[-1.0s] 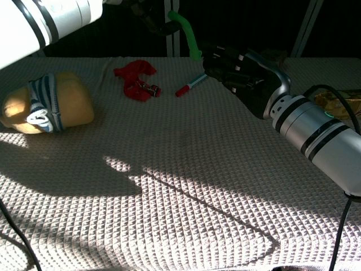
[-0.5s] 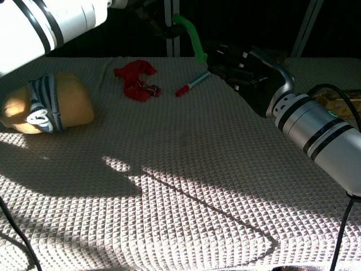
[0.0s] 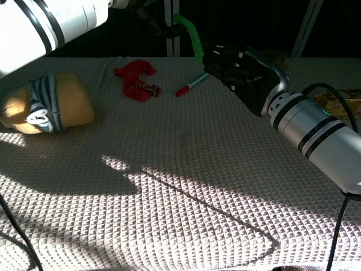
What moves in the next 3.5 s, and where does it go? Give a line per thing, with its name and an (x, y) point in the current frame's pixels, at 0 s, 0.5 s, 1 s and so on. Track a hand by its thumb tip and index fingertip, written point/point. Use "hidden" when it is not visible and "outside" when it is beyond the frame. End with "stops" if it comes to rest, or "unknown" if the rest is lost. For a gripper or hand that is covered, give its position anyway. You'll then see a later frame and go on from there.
green toothbrush: (193, 38) (192, 38) (191, 38) (191, 38) (190, 38) (191, 39) (191, 44) (190, 49)
left robot hand: (184, 28)/(182, 17) (182, 29)/(181, 18) (181, 28)/(180, 17) (181, 29)/(180, 17) (180, 30)/(179, 18) (178, 34)/(178, 22) (175, 42)/(177, 30) (170, 48)/(171, 35)
right robot hand: (205, 63)/(205, 51) (204, 62)/(204, 53) (202, 61)/(203, 53) (201, 61)/(203, 54) (202, 61)/(205, 55) (205, 59)/(210, 53) (210, 59)/(216, 53) (216, 60)/(221, 53)

